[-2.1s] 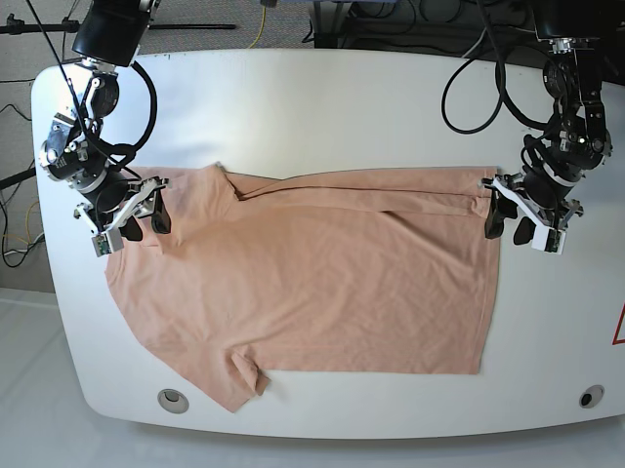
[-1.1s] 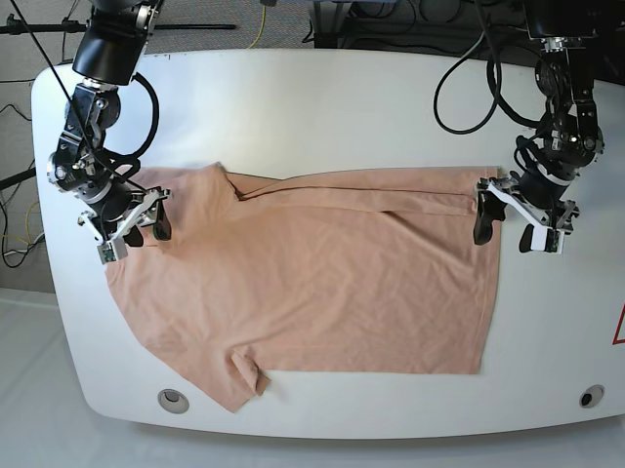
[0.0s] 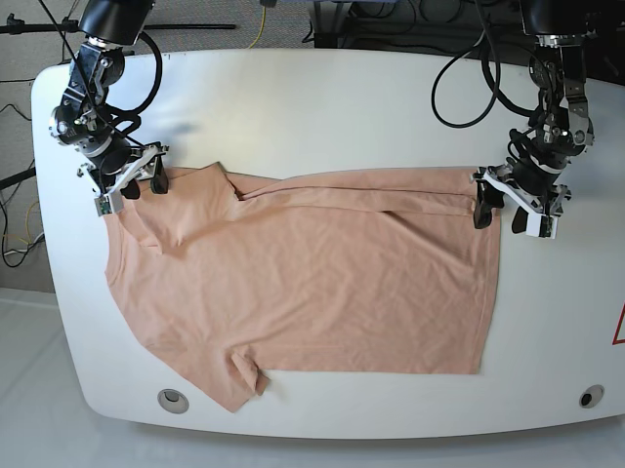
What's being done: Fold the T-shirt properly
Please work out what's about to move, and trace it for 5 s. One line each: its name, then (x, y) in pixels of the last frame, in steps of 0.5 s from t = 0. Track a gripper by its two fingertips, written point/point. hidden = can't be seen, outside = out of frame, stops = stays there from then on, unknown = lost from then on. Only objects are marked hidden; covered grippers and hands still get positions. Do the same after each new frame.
robot's left gripper: (514, 232)/(484, 228) (516, 227)/(485, 222) (510, 205)/(482, 201) (511, 209)/(481, 205) (512, 208)/(481, 204) (504, 204)/(483, 202) (499, 202)/(475, 199) (488, 201)/(487, 201) (495, 200)/(487, 199) (519, 188)/(510, 188) (503, 190)/(502, 190)
robot's right gripper: (164, 193)/(140, 197) (138, 183)/(114, 184) (130, 173)/(106, 174) (131, 175)/(108, 174) (127, 178)/(105, 176) (129, 188)/(108, 184) (129, 190)/(107, 187) (119, 183)/(97, 181) (112, 184)/(89, 180) (115, 185)/(91, 181) (115, 187)/(96, 184)

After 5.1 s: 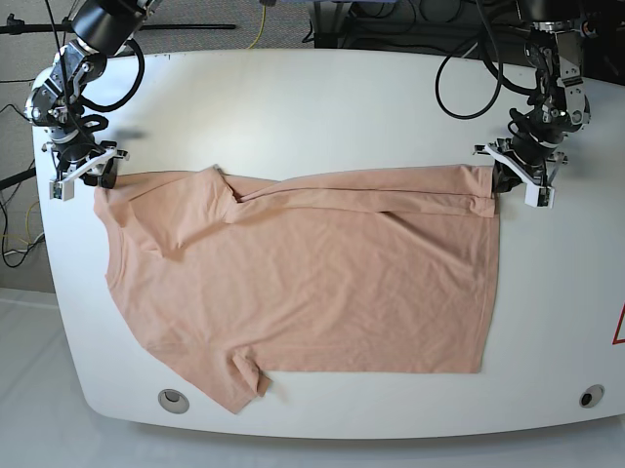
peach T-shirt: (298, 278) (298, 278) (298, 278) (298, 278) (298, 278) (298, 278) (298, 278) (298, 278) (298, 278) (295, 274) (289, 267)
robot's left gripper: (501, 192)/(500, 192) (504, 189)/(503, 189) (509, 186)/(508, 186) (525, 185)/(507, 184) (512, 193)/(487, 191) (506, 188)/(485, 187) (506, 189)/(484, 187) (497, 180)/(496, 180) (496, 174)/(496, 174) (519, 164)/(519, 164) (519, 152)/(518, 152)
robot's right gripper: (111, 186)/(99, 184) (107, 186)/(106, 186) (108, 186)/(106, 186) (107, 187)/(106, 186) (107, 187)/(105, 187) (109, 187)/(107, 187) (108, 187)/(107, 186) (109, 184)/(107, 184) (108, 182)/(106, 182) (107, 172)/(105, 172) (104, 150)/(103, 150)

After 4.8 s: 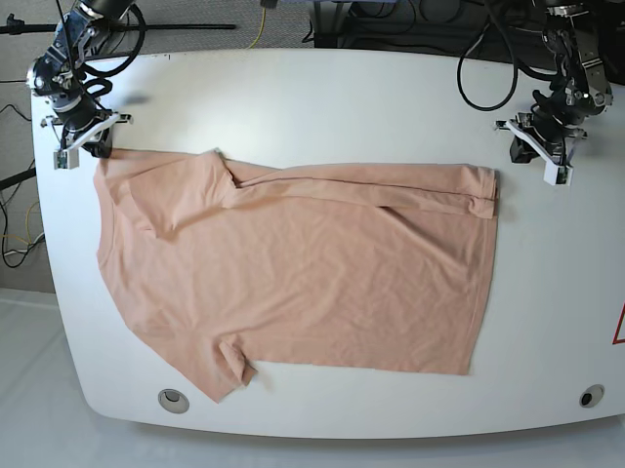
robot's left gripper: (519, 159)/(519, 159) (518, 139)/(518, 139) (519, 149)/(518, 149) (522, 151)/(508, 149) (523, 157)/(499, 153) (526, 169)/(513, 170) (517, 169)/(505, 170) (507, 175)/(490, 178) (505, 185)/(490, 189) (506, 178)/(492, 179) (506, 179)/(484, 180)

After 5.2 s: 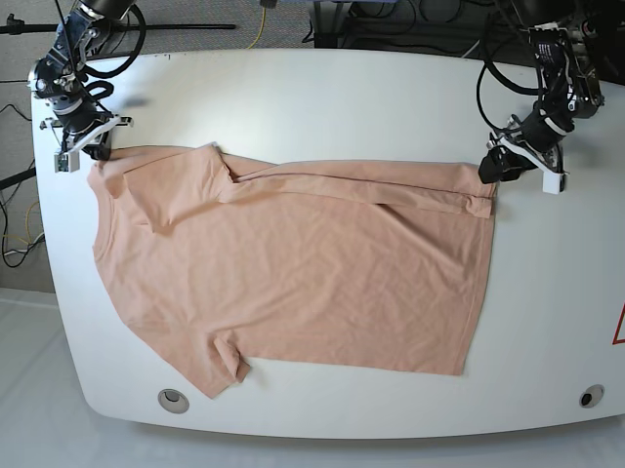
robot's left gripper: (504, 180)/(487, 182) (497, 181)/(496, 181) (510, 182)/(501, 184) (502, 180)/(498, 180) (501, 161)/(500, 161) (509, 155)/(508, 156) (534, 148)/(525, 149) (508, 158)/(504, 158) (495, 171)/(482, 170) (513, 168)/(498, 168) (511, 173)/(487, 171)
robot's right gripper: (107, 158)/(105, 157) (107, 159)/(106, 159) (109, 160)/(107, 160) (108, 159)/(106, 159) (106, 149)/(105, 149) (107, 146)/(106, 146) stops

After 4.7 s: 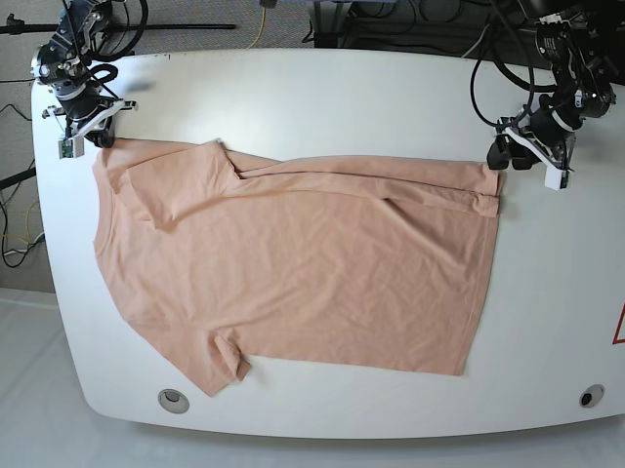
peach T-shirt: (288, 260) (288, 260) (288, 260) (292, 258) (297, 251) (307, 236) (316, 220) (324, 202) (328, 191) (329, 188) (329, 186)
robot's left gripper: (516, 170)/(496, 169) (506, 175)/(484, 173) (496, 172)/(490, 171) (496, 162)/(495, 162) (500, 159)/(499, 159) (513, 143)/(512, 143) (530, 134)/(529, 134) (534, 103)/(533, 103) (536, 85)/(535, 85) (534, 80)/(533, 80) (535, 80)/(534, 79)
robot's right gripper: (110, 144)/(108, 144) (110, 143)/(108, 143) (110, 143)/(108, 143) (110, 144)/(108, 144) (110, 141)/(108, 141) (111, 132)/(109, 132) (118, 127)/(117, 128) (128, 102)/(127, 102) (125, 96)/(123, 97) (123, 97)/(121, 98) (124, 92)/(122, 92)

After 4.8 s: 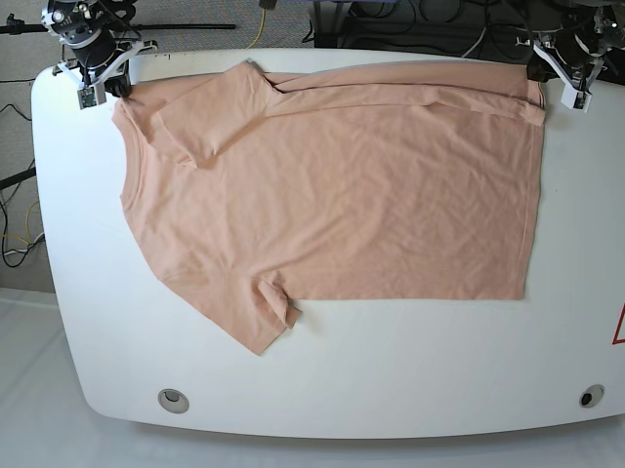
robot's left gripper: (535, 80)/(534, 80) (540, 80)/(532, 78) (550, 86)/(529, 81) (557, 98)/(534, 93) (560, 109)/(537, 103) (566, 139)/(542, 132) (560, 147)/(537, 142) (552, 172)/(528, 165) (531, 234)/(508, 226) (553, 212)/(528, 205) (554, 250)/(529, 242)
robot's right gripper: (123, 95)/(122, 95) (131, 92)/(116, 95) (138, 87)/(110, 92) (137, 92)/(110, 96) (131, 113)/(104, 116) (165, 150)/(136, 159) (149, 156)/(120, 163) (129, 179)/(99, 184) (203, 199)/(173, 212) (197, 188)/(167, 200) (216, 234)/(186, 247)

